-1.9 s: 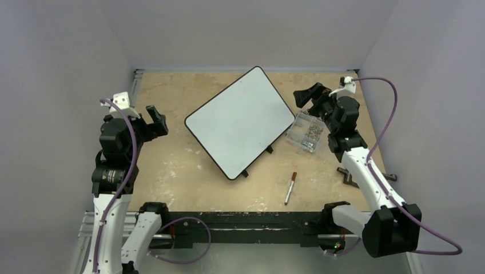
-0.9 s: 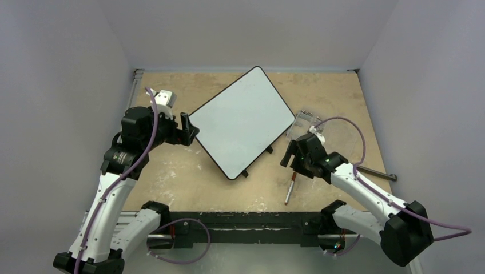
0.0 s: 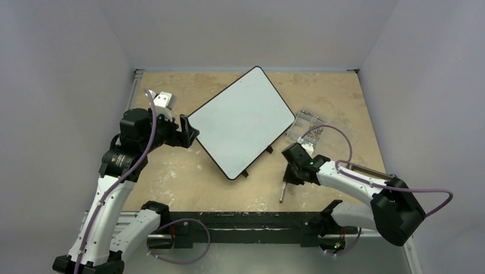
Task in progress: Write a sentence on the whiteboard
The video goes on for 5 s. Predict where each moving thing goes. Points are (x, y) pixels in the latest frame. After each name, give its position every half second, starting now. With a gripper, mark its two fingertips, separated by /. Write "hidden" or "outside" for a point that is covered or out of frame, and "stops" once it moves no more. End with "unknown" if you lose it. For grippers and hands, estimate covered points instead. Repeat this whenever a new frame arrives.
white marker: (284, 188) (268, 157) (258, 149) (258, 149) (258, 140) (257, 114) (260, 98) stops
red marker cap: hidden (266, 140) (252, 133) (250, 134) (248, 128) (241, 105) (239, 93) stops
robot's left gripper: (179, 125)/(198, 131) (210, 127)/(219, 134) (236, 132)/(241, 134) (250, 131)/(253, 132) (250, 126)/(252, 127) (240, 95)/(241, 95) (238, 88)/(238, 87) (234, 92)/(234, 91) (236, 92)/(236, 92) (239, 94)/(238, 94) (239, 90)/(239, 90)
robot's right gripper: (285, 179)/(286, 179) (266, 147)/(267, 147) (254, 139)/(254, 138) (251, 139)/(252, 139) (248, 143)/(260, 128) (263, 128)/(275, 118) (260, 112)/(265, 103) (253, 96)/(257, 89) (247, 95)/(249, 91) (248, 97)/(250, 93) (247, 101)/(249, 96)

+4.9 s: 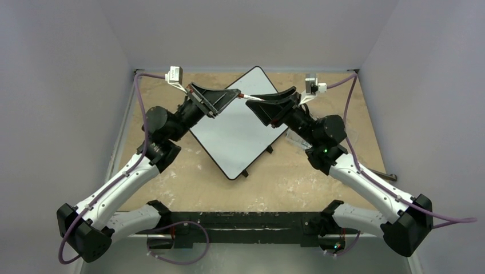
white marker: (261, 99) (261, 99) (261, 99) (262, 103) (264, 106) (268, 102) (298, 78) (304, 76) (305, 81) stops
red marker cap: (239, 95) (239, 95) (239, 95) (241, 97) (242, 99) (228, 82) (256, 98) (291, 140) hidden hidden hidden
robot's left gripper: (238, 91)/(239, 90) (239, 90)/(240, 90) (240, 90)/(240, 90) (240, 91)/(240, 90) (239, 92)/(239, 91) (226, 78)/(226, 77) (252, 92)/(253, 91) (293, 136)/(294, 136) (299, 149)/(301, 149) (304, 150)/(306, 151) (300, 149)/(307, 155)
robot's right gripper: (247, 100)/(250, 96) (247, 100)/(250, 96) (248, 99)/(250, 96) (249, 97)/(250, 96) (252, 100)/(252, 99) (266, 101)/(267, 100) (296, 78)/(297, 77) (304, 73)/(305, 73) (302, 78)/(303, 78) stops

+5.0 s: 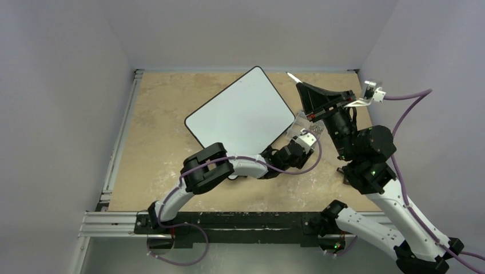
white marker: (303, 84) (306, 83) (298, 84) (285, 98) (280, 107) (280, 114) (278, 119) (276, 119) (276, 121) (270, 123) (260, 127)
robot's left gripper: (300, 149)/(307, 155) (294, 125)/(309, 137) (218, 105)/(239, 114) (183, 89)/(203, 93) (182, 80)/(197, 80) (186, 85)/(198, 83) (193, 92)/(202, 89) (201, 96)/(208, 93) (211, 104)/(216, 102) (216, 106)/(216, 106) (216, 106)/(217, 106)
robot's right gripper: (301, 82)/(302, 81) (303, 80)/(304, 80) (297, 82)/(299, 81) (277, 96)/(279, 96) (277, 104)/(278, 104) (276, 112)/(278, 111) (274, 117)/(275, 116) (273, 117)/(274, 117) (271, 119)/(273, 118) (271, 121)/(272, 120) (260, 126)/(261, 125)

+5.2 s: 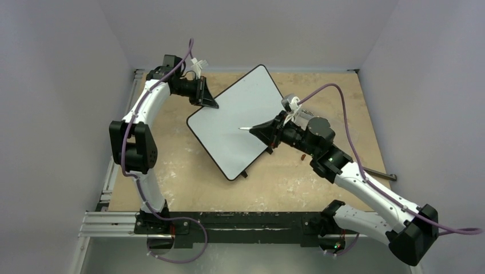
white marker: (255, 129) (242, 126) (229, 122) (220, 120) (217, 123) (220, 124) (224, 126) (225, 130) (223, 133) (222, 127) (229, 117)
robot's right gripper: (251, 128)/(252, 127) (235, 129)/(236, 127) (218, 121)/(219, 120) (214, 119)/(215, 118) (211, 122)/(211, 121) (215, 126)/(215, 125) (219, 123)/(221, 122) (221, 128)/(222, 127) (216, 133)/(217, 132) (214, 129)/(215, 128) (225, 115)/(226, 114)

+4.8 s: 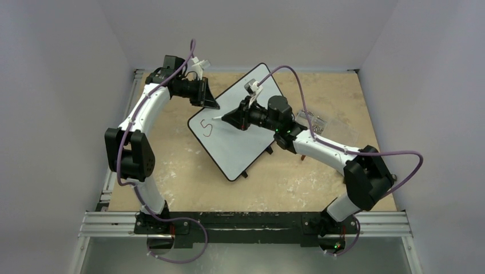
white marker: (229, 117) (229, 117) (227, 118) (230, 115) (234, 112) (235, 112) (229, 107) (227, 108) (227, 109) (228, 112) (233, 119)
robot's right gripper: (223, 117)/(224, 116) (224, 116)/(225, 115) (221, 117)/(222, 116) (223, 115)/(224, 115) (229, 110)/(230, 110) (229, 111)/(230, 111) (224, 106)/(225, 105) (222, 107)/(223, 106) (220, 109)/(221, 108) (221, 110)/(222, 109) (227, 120)/(228, 119)

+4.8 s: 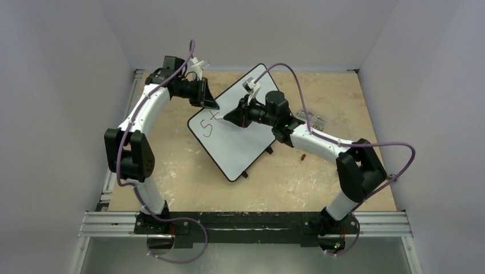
white marker: (231, 117) (235, 123) (236, 119) (239, 114) (249, 109) (253, 111) (251, 112) (246, 111) (239, 109) (239, 112) (241, 116)
robot's right gripper: (225, 116)/(226, 116) (229, 122)/(230, 121) (230, 118)/(230, 117) (234, 113)/(235, 113) (245, 107)/(246, 106) (248, 110)/(249, 109) (246, 108)/(248, 108) (240, 110)/(241, 110) (233, 107)/(234, 106) (232, 107)/(233, 106) (236, 116)/(237, 115)

